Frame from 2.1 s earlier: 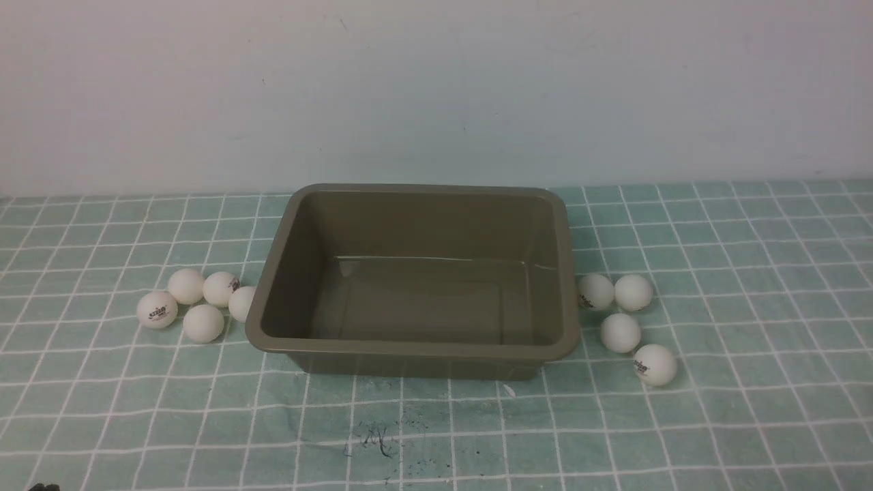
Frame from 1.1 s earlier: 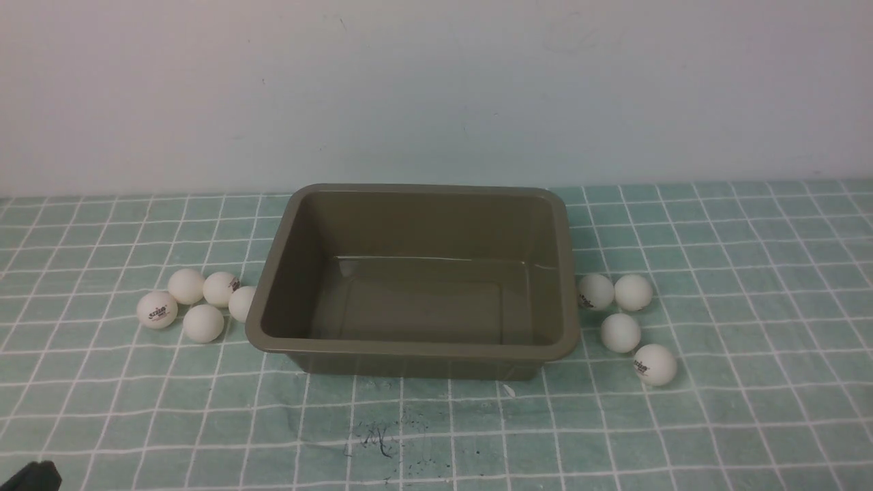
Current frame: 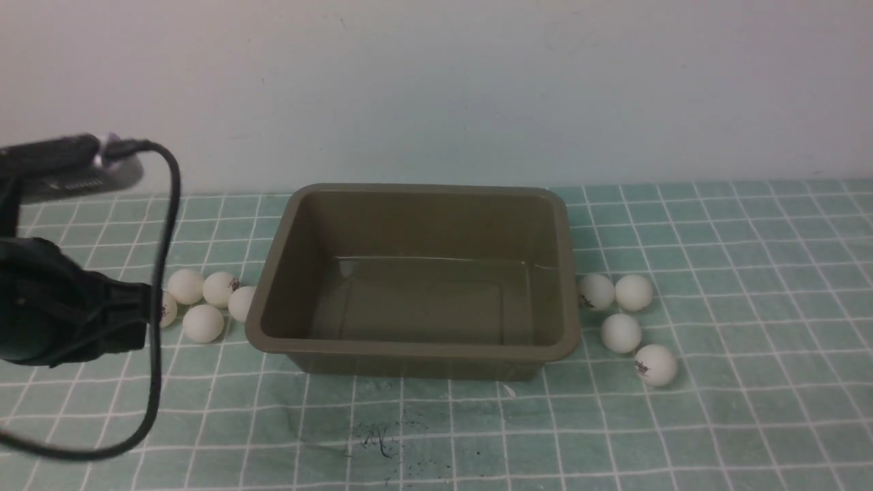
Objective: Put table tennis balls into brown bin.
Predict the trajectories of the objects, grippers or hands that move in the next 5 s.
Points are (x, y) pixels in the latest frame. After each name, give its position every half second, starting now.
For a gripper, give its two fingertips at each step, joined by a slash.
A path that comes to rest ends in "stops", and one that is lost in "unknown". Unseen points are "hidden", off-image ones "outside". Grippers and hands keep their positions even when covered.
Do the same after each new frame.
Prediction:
white table tennis ball: (157, 310) (157, 310) (157, 310) hidden (157, 310) (157, 310) (156, 310) (155, 310) hidden (340, 259) (435, 288)
white table tennis ball: (203, 323) (203, 323) (203, 323) (203, 325) hidden (358, 335) (391, 342) (405, 342) (400, 342) (395, 342) (402, 341)
white table tennis ball: (621, 333) (621, 333) (621, 333) (621, 333) (621, 333) (621, 333) (621, 333) (621, 333) (621, 333) (589, 300) (510, 220)
white table tennis ball: (655, 364) (655, 364) (655, 364) (655, 364) (655, 365) (656, 366) hidden (450, 300) (385, 271) (375, 260) (394, 263)
robot's left gripper: (133, 332)/(133, 332) (186, 304)/(190, 304) (187, 317)/(232, 317) (177, 330)/(212, 331) (281, 269)/(316, 273) (211, 225)/(251, 232) (105, 267)/(116, 267) (140, 316)/(188, 314) (153, 209)/(188, 210) (300, 251)/(346, 258) (154, 250)/(166, 251)
robot's right gripper: outside outside outside outside (695, 324)/(733, 319) (641, 371)/(685, 359) (565, 258)/(600, 249) (558, 172)/(608, 156) (645, 296)/(679, 290) (612, 336)/(643, 332) (493, 218)/(528, 207)

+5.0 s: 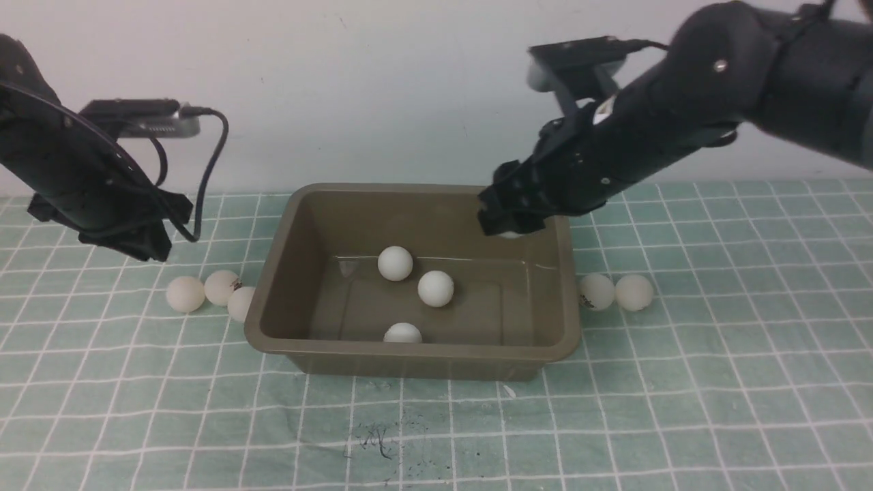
white table tennis ball: (435, 288) (405, 316) (366, 302) (353, 302) (366, 311) (386, 311) (378, 309) (382, 313) (388, 315) (394, 317) (396, 318)
white table tennis ball: (184, 293) (184, 293) (211, 275) (208, 268) (207, 270) (201, 271) (259, 192) (347, 275) (364, 294) stops
white table tennis ball: (222, 288) (224, 286) (252, 271) (249, 272) (246, 279) (244, 281) (244, 280) (244, 280) (244, 280) (244, 280) (230, 269)
white table tennis ball: (402, 341) (385, 346) (354, 347) (349, 347) (370, 343) (393, 342) (387, 342) (372, 344) stops
white table tennis ball: (595, 292) (595, 292) (595, 292) hidden (580, 229) (588, 215) (587, 212) (588, 210) (554, 191) (515, 169) (484, 231)
white table tennis ball: (633, 292) (633, 292) (634, 292) (630, 274) (572, 226) (442, 319) (427, 321) (424, 322) (428, 322) stops
white table tennis ball: (510, 220) (483, 267) (493, 259) stops
white table tennis ball: (394, 263) (426, 265) (458, 266) stops
robot's left gripper: (154, 250)/(166, 251) (168, 310)/(205, 310) (187, 208)/(187, 208) (227, 227)/(236, 229) (155, 214)/(189, 217) (187, 271)/(224, 270) (222, 168)/(255, 170) (302, 210)/(350, 218) (209, 188)/(217, 189) (183, 251)/(188, 251) (212, 313)/(259, 310)
robot's right gripper: (493, 218)/(528, 207) (617, 183)/(663, 171) (620, 276)/(661, 270) (625, 302)/(657, 298) (530, 221)/(562, 217) (509, 178)/(565, 158) (620, 139)/(672, 136) (584, 199)/(627, 199) (570, 210)/(596, 212) (523, 129)/(555, 125) (465, 194)/(521, 177)

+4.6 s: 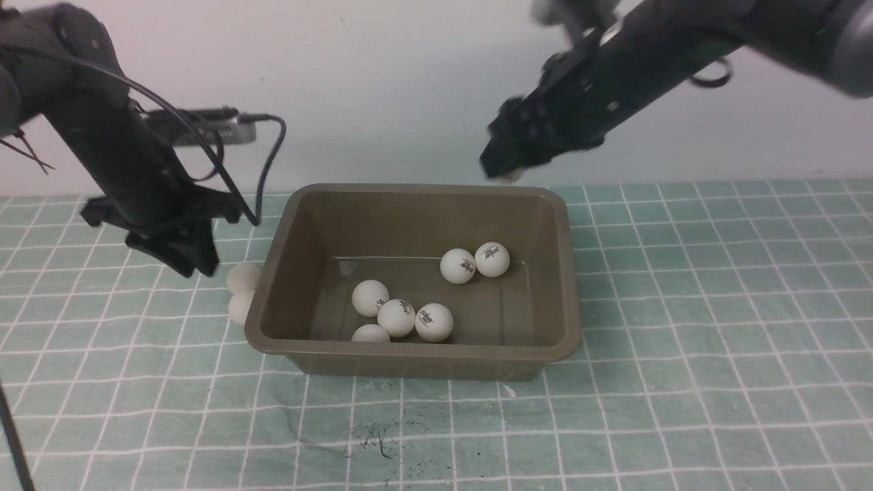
white table tennis ball: (396, 318) (396, 318) (396, 318) (398, 320) (399, 322) (400, 322) (400, 322) (405, 324) (411, 326) stops
white table tennis ball: (370, 297) (370, 297) (371, 298) (373, 299) (376, 300) (376, 301) (375, 301) (369, 306) (364, 311) stops
white table tennis ball: (244, 280) (226, 266) (247, 260) (326, 264) (404, 269) (424, 284) (430, 301) stops
white table tennis ball: (247, 307) (242, 289) (239, 279) (240, 280) (241, 282) (294, 254) (360, 220) (365, 234) (371, 248) (386, 259) (415, 264)
white table tennis ball: (507, 165) (478, 248) (463, 298) (470, 300) (477, 301) (475, 304) (469, 307) (469, 304) stops
white table tennis ball: (434, 322) (434, 323) (434, 324) (436, 325) (438, 327) (438, 329) (438, 330) (449, 336) (460, 343) (461, 346) (449, 345)
white table tennis ball: (491, 259) (490, 259) (493, 259) (500, 259) (507, 259) (511, 259) stops
robot's left gripper: (195, 271)/(212, 272) (218, 319)/(258, 316) (272, 202)/(304, 204) (291, 211)/(320, 219) (237, 251)/(262, 251) (219, 269)/(250, 270) (357, 212)/(386, 220) (342, 129)/(346, 130) (136, 2)/(136, 2) (103, 320)/(103, 320) (13, 374)/(13, 374)
robot's right gripper: (491, 165)/(522, 157) (469, 189)/(525, 171) (565, 162)/(601, 146) (784, 39)/(784, 39) outside outside outside outside outside stops

